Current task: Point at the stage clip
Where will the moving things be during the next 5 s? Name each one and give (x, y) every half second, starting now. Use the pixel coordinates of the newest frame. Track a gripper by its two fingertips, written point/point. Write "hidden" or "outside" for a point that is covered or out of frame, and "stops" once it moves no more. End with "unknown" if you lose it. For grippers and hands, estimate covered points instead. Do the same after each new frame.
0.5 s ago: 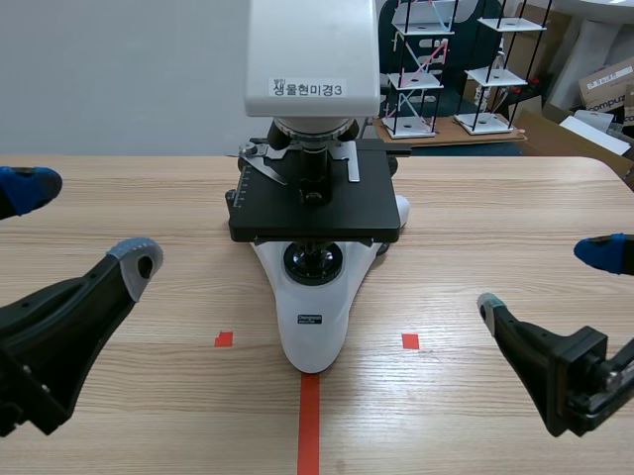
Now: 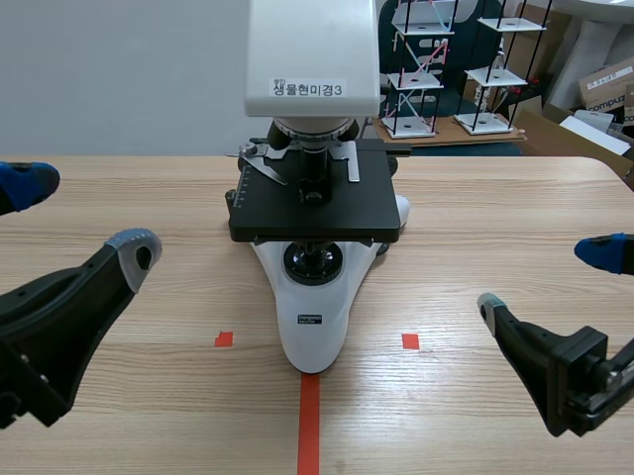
robot's left gripper: (54, 183)/(141, 235) (54, 183)/(141, 235) (54, 183)/(141, 235) (55, 186)/(142, 238) (55, 186)/(142, 238) (54, 200)/(139, 250) (96, 196)/(96, 196) (154, 146)/(154, 146) (193, 162)/(193, 162) (211, 147)/(211, 147) (211, 147)/(211, 147)

